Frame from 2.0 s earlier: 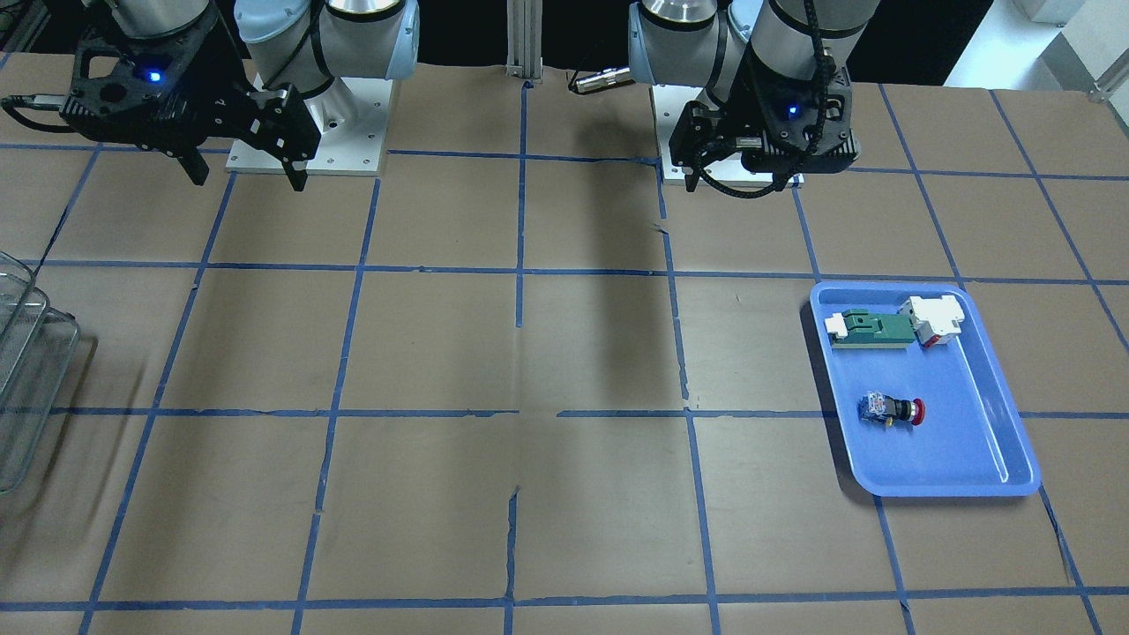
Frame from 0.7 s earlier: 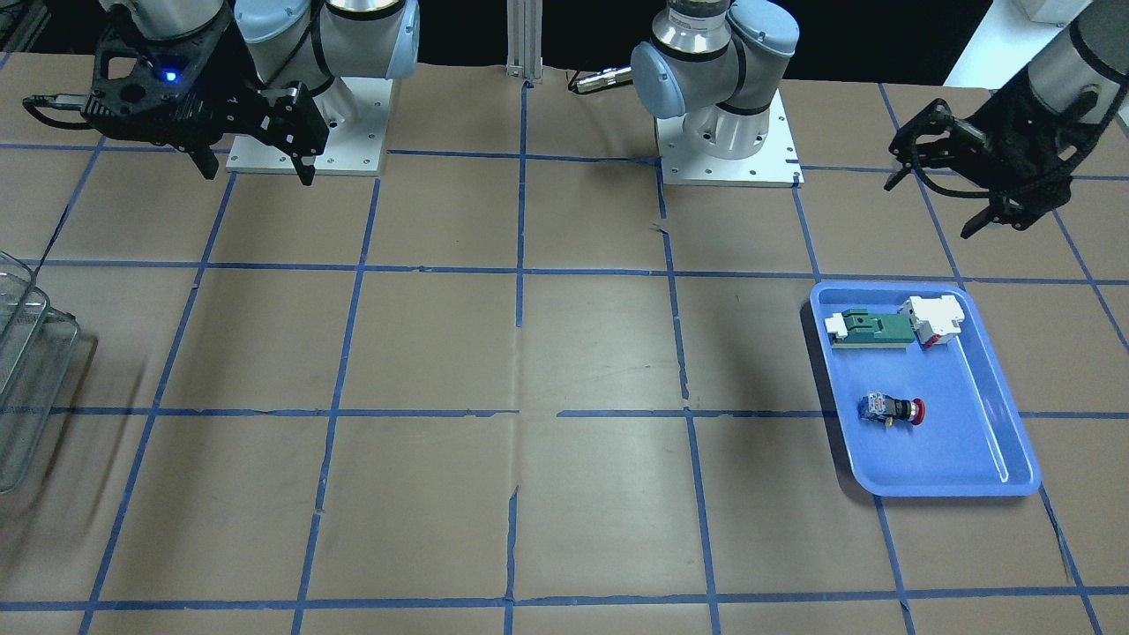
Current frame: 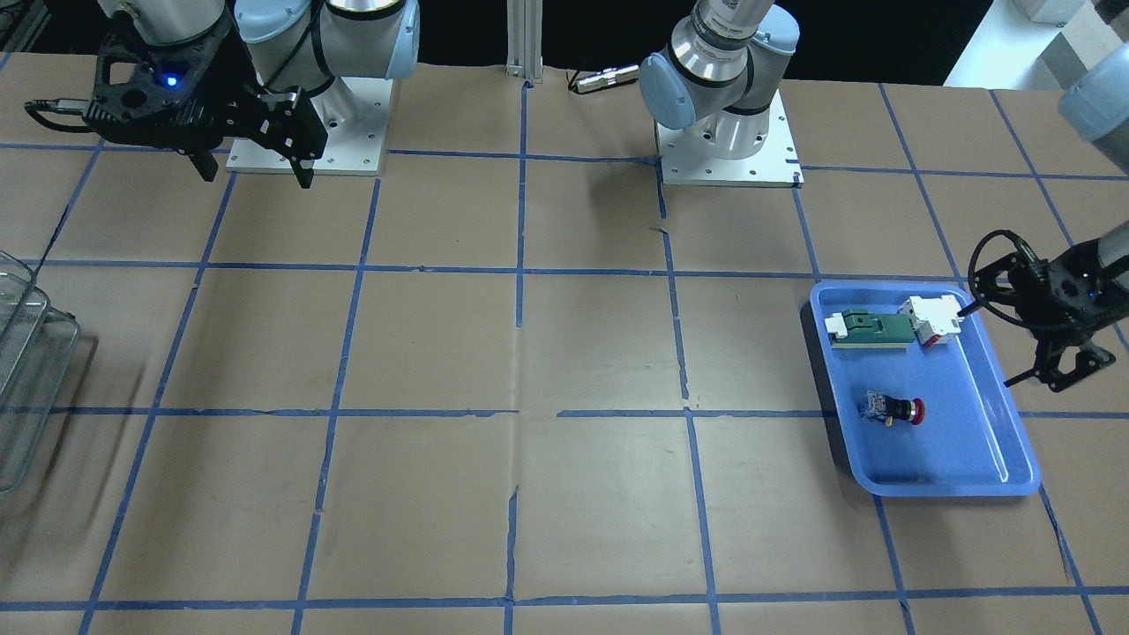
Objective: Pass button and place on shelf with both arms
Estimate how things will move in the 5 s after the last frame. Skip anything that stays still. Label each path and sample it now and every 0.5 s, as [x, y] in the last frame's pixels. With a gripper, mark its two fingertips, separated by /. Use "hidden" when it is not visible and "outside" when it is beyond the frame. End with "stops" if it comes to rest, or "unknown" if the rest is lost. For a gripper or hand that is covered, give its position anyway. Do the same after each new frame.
red-capped push button: [891, 409] [891, 409] [891, 409] [891, 409] [891, 405] [891, 401] [810, 366] [711, 324] [617, 277] [523, 231] [447, 191]
robot's left gripper: [1005, 377]/[961, 314] [984, 424]/[960, 364] [950, 446]/[933, 392] [920, 441]/[908, 389] [908, 429]/[902, 398] [907, 422]/[902, 397] [851, 393]/[848, 364] [726, 350]/[726, 318] [587, 294]/[592, 261] [513, 245]/[515, 211] [465, 216]/[468, 183]
robot's right gripper: [305, 183]/[218, 176] [302, 185]/[215, 177] [302, 188]/[216, 179] [296, 202]/[216, 183] [280, 235]/[211, 202] [263, 237]/[215, 187] [250, 217]/[222, 159] [249, 199]/[237, 136] [247, 215]/[251, 152] [260, 240]/[277, 177] [302, 236]/[321, 172]

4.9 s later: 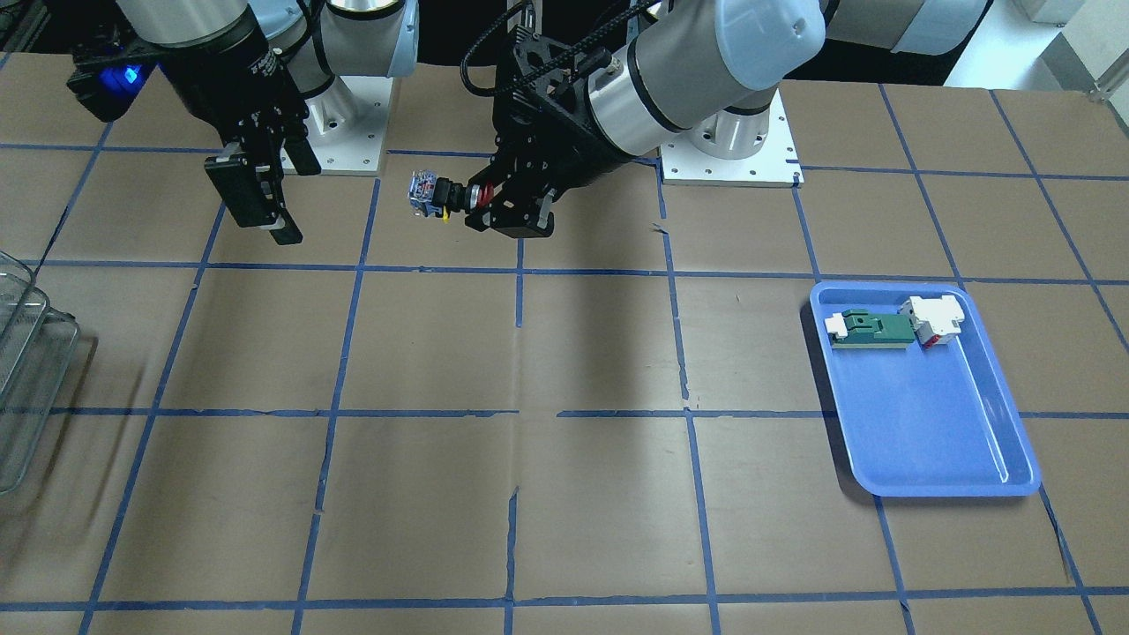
red-capped push button: [448, 194] [442, 180] [437, 168] [437, 164] [437, 160] [438, 155] [439, 150] [440, 152] [441, 154] [355, 168] [223, 188]
robot's left gripper: [471, 222]/[473, 189] [459, 198]/[462, 165] [459, 198]/[461, 165] [459, 196]/[460, 163] [458, 188]/[459, 155] [458, 181]/[460, 149] [458, 174]/[460, 142] [463, 170]/[465, 139] [483, 187]/[477, 117] [581, 199]/[540, 130] [700, 194]/[634, 145]
robot's right gripper: [291, 240]/[311, 176] [326, 213]/[345, 148] [369, 200]/[383, 135] [393, 198]/[406, 134] [409, 193]/[419, 129] [412, 190]/[420, 131] [416, 181]/[420, 144] [418, 177]/[421, 149] [418, 180]/[421, 152] [367, 196]/[369, 169] [221, 229]/[219, 200]

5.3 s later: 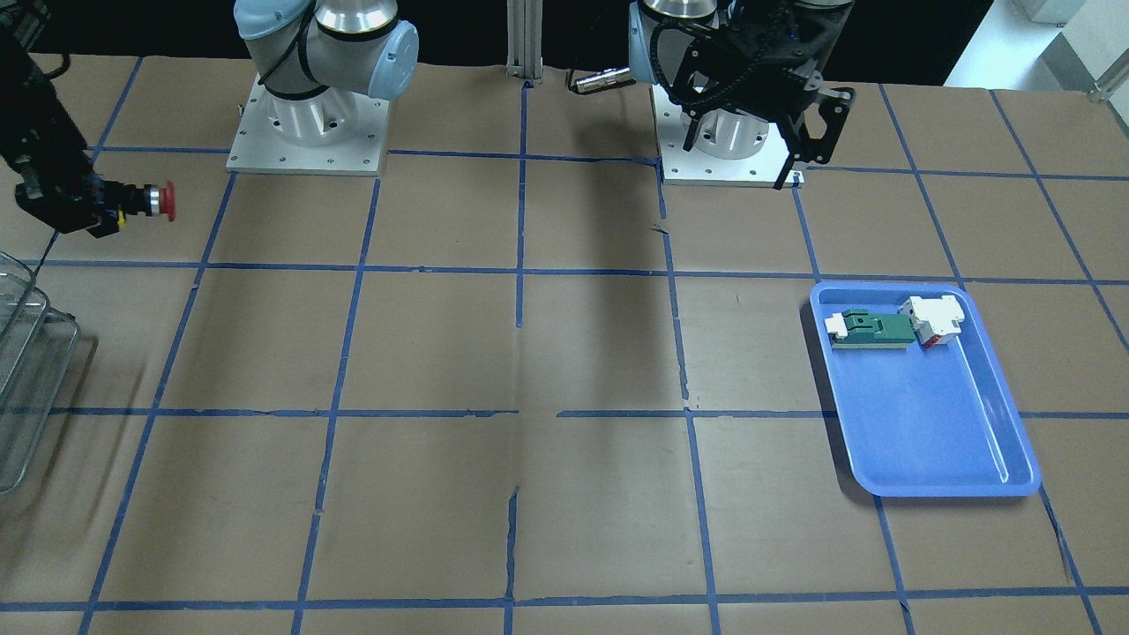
robot's left gripper: [773, 184]/[691, 149] [799, 175]/[714, 149] [810, 167]/[725, 158] [833, 172]/[748, 167] [829, 174]/[746, 169] stops
robot's right gripper: [111, 231]/[107, 202] [26, 239]/[14, 213] outside outside outside outside outside outside [194, 190]/[112, 179] [321, 172]/[242, 169] [316, 173]/[232, 169]

